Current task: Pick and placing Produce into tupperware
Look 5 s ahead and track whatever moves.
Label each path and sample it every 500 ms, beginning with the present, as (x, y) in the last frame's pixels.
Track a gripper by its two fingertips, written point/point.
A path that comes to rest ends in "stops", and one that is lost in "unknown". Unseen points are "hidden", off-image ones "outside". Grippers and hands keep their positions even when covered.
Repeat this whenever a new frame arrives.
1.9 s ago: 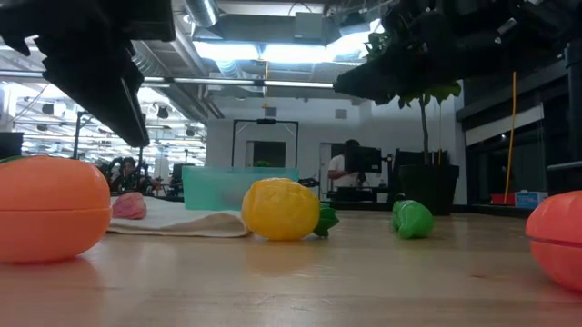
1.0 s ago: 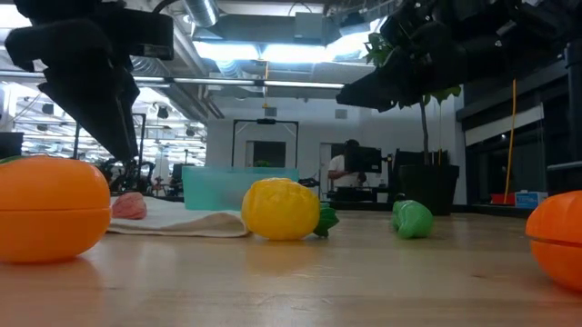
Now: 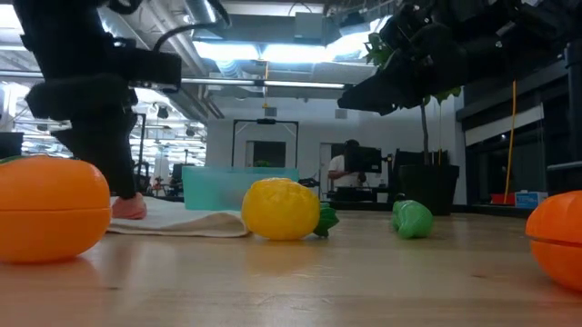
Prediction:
pink toy produce: (129, 206) (129, 206) (128, 206) (128, 206) (128, 206) (128, 206) (156, 158) (213, 164) (236, 90) (222, 80) (226, 105)
robot's left gripper: (133, 186)/(131, 196) (139, 196)/(138, 207) (133, 211)/(132, 220) (135, 209)/(134, 216) (135, 210)/(133, 216) (133, 213)/(133, 215) (163, 164)/(162, 164) (220, 166)/(219, 166) (243, 90)/(242, 88) (232, 81)/(230, 79) (235, 106)/(236, 105)
robot's right gripper: (340, 99)/(337, 105) (340, 99)/(337, 105) (340, 99)/(337, 105) (340, 99)/(337, 105) (340, 99)/(337, 105) (340, 99)/(337, 105) (341, 100)/(337, 105) (341, 97)/(338, 104) (359, 94)/(354, 101) (359, 95)/(354, 102) (353, 104)/(354, 109)

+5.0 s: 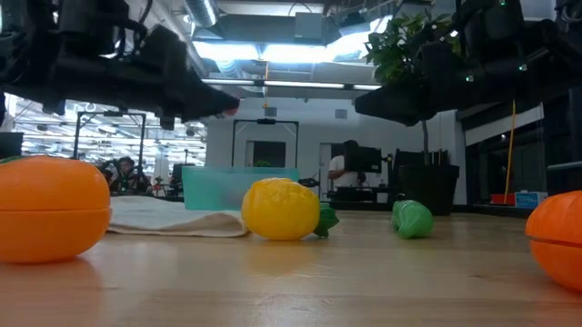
pink toy produce: (226, 105) (249, 130) (256, 147) (244, 159) (234, 163) (233, 176) (234, 200) stops
robot's left gripper: (235, 106)/(236, 105) (257, 129)/(259, 129) (263, 146)/(264, 146) (246, 158)/(247, 157) (235, 163)/(236, 163) (236, 178)/(237, 178) (235, 177)/(240, 178) (265, 142)/(268, 141) (241, 88)/(243, 83) (206, 84)/(206, 79) (200, 68)/(200, 63)
robot's right gripper: (353, 104)/(354, 109) (353, 106)/(354, 111) (354, 113)/(355, 118) (355, 117)/(356, 122) (356, 120)/(356, 125) (356, 123)/(357, 127) (356, 123)/(357, 127) (357, 126)/(358, 130) (363, 126)/(356, 128) (378, 110)/(362, 108) (433, 156)/(388, 132)

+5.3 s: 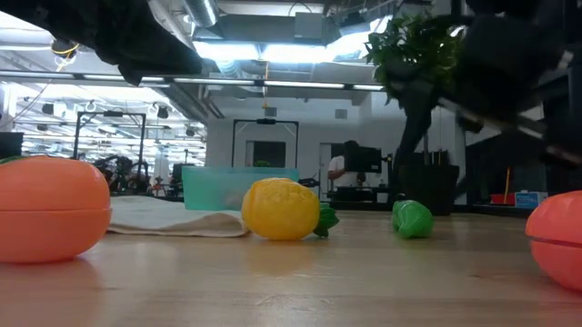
green toy vegetable: (412, 219) (412, 219) (413, 219) (404, 218) (393, 216) (360, 188) (326, 160) (334, 107) (338, 68) (326, 83) (314, 99)
robot's left gripper: (200, 68)/(200, 63) (200, 68)/(199, 65) (198, 70)/(198, 69) (198, 71)/(198, 70) (198, 72)/(198, 70) (198, 73)/(198, 69) (198, 73)/(198, 68) (199, 90)/(199, 87) (191, 67)/(187, 64) (201, 78)/(200, 77) (204, 100)/(204, 100)
robot's right gripper: (443, 204)/(394, 175) (443, 239)/(393, 209) (423, 236)/(377, 208) (415, 234)/(375, 211) (409, 230)/(383, 216) (383, 213)/(364, 201) (331, 169)/(326, 167) (321, 96)/(320, 102) (338, 69)/(335, 76) (334, 82)/(336, 88) (317, 103)/(322, 107)

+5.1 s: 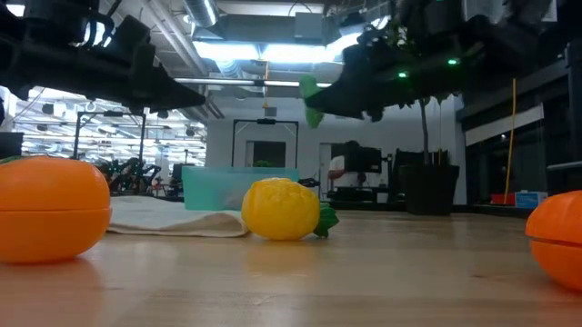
green toy vegetable: (312, 102) (276, 108) (267, 121) (265, 138) (264, 156) (264, 180) hidden hidden hidden hidden hidden
robot's left gripper: (204, 100)/(204, 100) (202, 106)/(203, 105) (201, 113)/(202, 112) (199, 119)/(201, 118) (199, 119)/(200, 119) (199, 119)/(200, 119) (200, 119)/(200, 119) (195, 105)/(194, 104) (184, 74)/(183, 73) (171, 57)/(168, 55) (138, 92)/(138, 92)
robot's right gripper: (306, 104)/(312, 108) (269, 113)/(276, 117) (266, 127)/(274, 132) (271, 123)/(279, 130) (265, 160)/(273, 165) (260, 159)/(271, 165) (260, 133)/(270, 141) (258, 121)/(261, 128) (318, 87)/(310, 98) (335, 88)/(324, 99) (335, 82)/(324, 94)

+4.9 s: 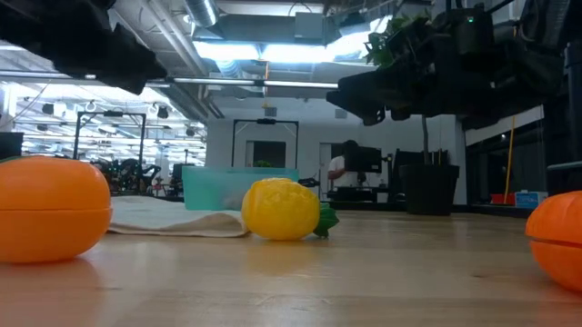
robot's left gripper: (161, 75)/(160, 74) (62, 50)/(61, 50) outside outside outside (0, 105)/outside (11, 144)/outside (2, 182)/outside (2, 195)/outside (5, 195)/outside (3, 196)/outside

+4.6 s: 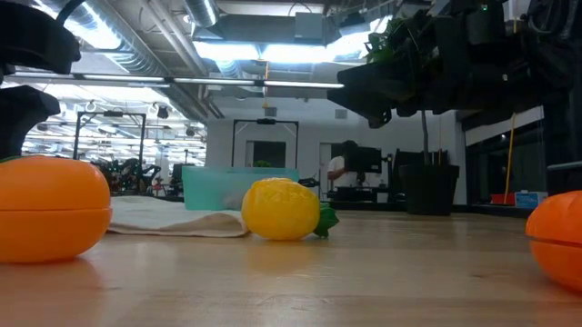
robot's left gripper: (5, 196)/outside (3, 196)/outside (6, 195)/outside (9, 194)/outside (48, 183)/outside (47, 189)/outside (17, 197)/outside (23, 196)/outside (22, 206)/outside (21, 212)/outside (0, 217)/outside

